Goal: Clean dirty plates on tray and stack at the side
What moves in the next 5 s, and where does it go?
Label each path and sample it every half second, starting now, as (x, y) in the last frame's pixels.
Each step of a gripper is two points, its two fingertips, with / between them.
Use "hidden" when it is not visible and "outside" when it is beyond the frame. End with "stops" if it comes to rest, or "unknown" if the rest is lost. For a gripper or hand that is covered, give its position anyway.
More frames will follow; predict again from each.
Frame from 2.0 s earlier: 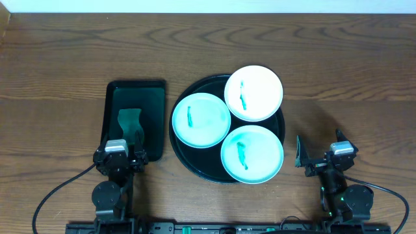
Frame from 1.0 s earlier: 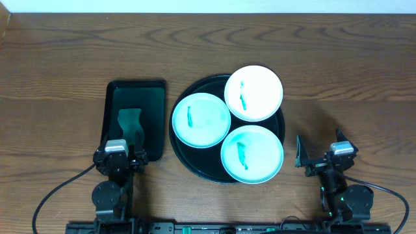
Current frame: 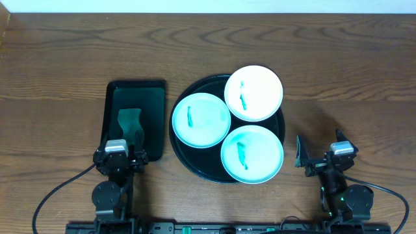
robot's left gripper: (109, 135)/(136, 133) (109, 135)/(136, 133) (109, 135)/(136, 133) (109, 135)/(136, 133) (109, 135)/(136, 133) (109, 135)/(136, 133) (113, 125)/(141, 126) (116, 91)/(145, 93) (128, 101)/(153, 99) (119, 101)/(144, 98) (104, 104)/(129, 99)
robot's right gripper: (299, 136)/(334, 130) (299, 136)/(334, 130) (299, 136)/(334, 130) (299, 136)/(334, 130) (299, 136)/(334, 130) (299, 136)/(335, 130) (294, 135)/(330, 122) (288, 103)/(321, 85) (279, 94)/(304, 87) (236, 96)/(259, 95) (223, 112)/(231, 112)

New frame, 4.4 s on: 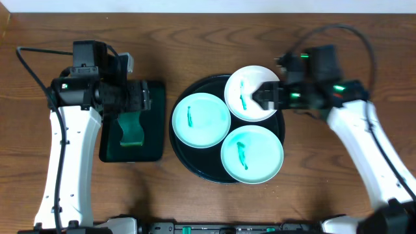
green sponge: (131, 127) (131, 127) (131, 127) (131, 127) (131, 127) (131, 127) (131, 127) (130, 129) (128, 126) (128, 117) (127, 114)
robot's left gripper: (125, 99)/(149, 97) (105, 104)/(130, 99) (106, 106)/(131, 102) (107, 110)/(132, 105) (112, 113)/(136, 109) (119, 122)/(138, 119) (123, 124)/(139, 121) (128, 128)/(135, 127) (127, 127)/(129, 127) (123, 109)/(124, 108) (123, 109)/(124, 108)
robot's right gripper: (248, 96)/(271, 95) (222, 111)/(231, 110) (227, 116)/(233, 116) (226, 116)/(230, 116) stops

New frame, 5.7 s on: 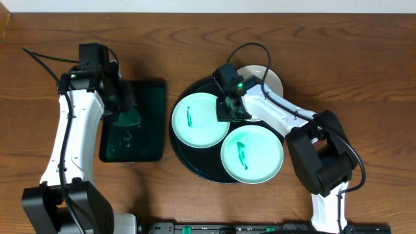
green sponge: (127, 109) (135, 90) (162, 99) (189, 116) (192, 122) (188, 123) (191, 122) (195, 120) (196, 118) (197, 119) (206, 119)
mint green plate: (252, 154) (252, 154) (252, 154) (252, 154) (252, 154) (251, 154) (248, 155) (245, 156) stops
robot's left gripper: (125, 102)/(127, 102) (133, 87)/(134, 87) (168, 94)/(169, 93) (189, 112)/(190, 112) (204, 122)/(205, 122) (183, 118)/(185, 118) (189, 129)/(191, 129) (202, 122)/(203, 122) (191, 110)/(193, 110) (200, 121)/(202, 121) (211, 115)/(213, 115)

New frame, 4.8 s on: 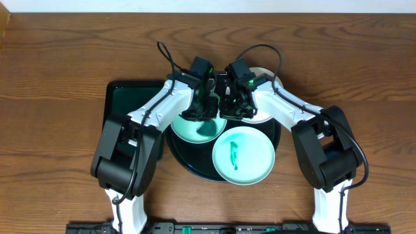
green sponge: (206, 122) (207, 116) (194, 118) (192, 126) (182, 100) (135, 78) (120, 78) (120, 80) (120, 80) (131, 79) (132, 79)
mint green plate: (198, 116) (198, 116) (198, 116) (198, 119) (198, 119) (198, 118) (207, 105) (208, 89) (213, 103) (244, 81) (320, 79)
robot's left gripper: (210, 117)/(211, 117) (209, 110)/(210, 110) (184, 112)/(186, 112) (191, 126)/(193, 126) (186, 103)/(187, 103) (125, 68)/(127, 67) (114, 73)/(115, 73) (114, 75)/(116, 74) (114, 75)/(116, 74) (128, 73)/(130, 72) (128, 73)/(129, 72)
robot's right gripper: (224, 116)/(224, 116) (224, 116)/(224, 116) (224, 116)/(224, 116) (224, 116)/(224, 116) (225, 117)/(225, 117) (225, 118)/(225, 118) (233, 92)/(233, 92) (225, 85)/(225, 85) (226, 91)/(226, 91) (281, 75)/(281, 75) (358, 89)/(358, 89)

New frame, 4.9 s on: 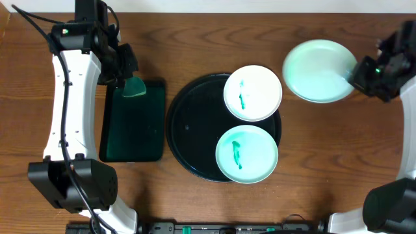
green sponge: (132, 79) (131, 78) (131, 78) (131, 78) (131, 78) (131, 78) (132, 82) (141, 87) (174, 94) (195, 109) (204, 111)
mint green plate: (320, 71) (318, 111) stops
white plate: (253, 93) (253, 93) (253, 93) (253, 93) (253, 93) (250, 94) (233, 100) (212, 107) stops
robot's left gripper: (128, 73)/(129, 72) (127, 72)/(128, 72) (127, 72)/(128, 72) (127, 72)/(128, 72) (127, 72)/(128, 71) (127, 72)/(128, 72) (127, 72)/(128, 72) (138, 84)/(139, 83) (177, 83)/(179, 83) (197, 108)/(199, 108) (219, 106)/(220, 106)
robot's right gripper: (354, 83)/(354, 83) (347, 120)/(347, 120) (337, 119)/(349, 124) (301, 81)/(320, 81) (275, 75)/(285, 74) (275, 86)/(275, 86) (260, 86)/(260, 86) (240, 102)/(240, 102) stops

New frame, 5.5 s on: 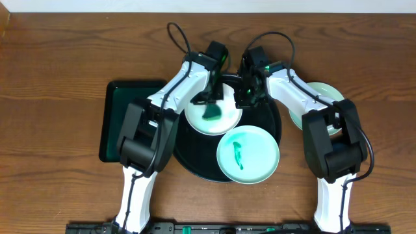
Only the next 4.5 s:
green sponge: (211, 105) (218, 108) (222, 109) (201, 109) (212, 112) (213, 111) (195, 103) (146, 92) (125, 88) (122, 87)
white plate: (213, 108) (213, 108) (213, 108) (213, 108) (212, 109) (211, 109) (211, 108) (213, 109) (219, 98) (223, 90)
robot's left gripper: (205, 101)/(206, 101) (206, 107)/(208, 107) (222, 104)/(224, 104) (191, 106)/(193, 106) (211, 116)/(213, 116) (216, 104)/(217, 104) (188, 102)/(190, 102) (142, 80)/(144, 79) (113, 83)/(115, 82) (114, 81)/(116, 80)
robot's right gripper: (239, 105)/(239, 105) (239, 105)/(239, 105) (239, 105)/(239, 105) (239, 104)/(239, 104) (238, 105)/(238, 105) (237, 105)/(237, 105) (237, 105)/(237, 105) (239, 107)/(239, 107) (243, 86)/(243, 86) (240, 82)/(240, 82)

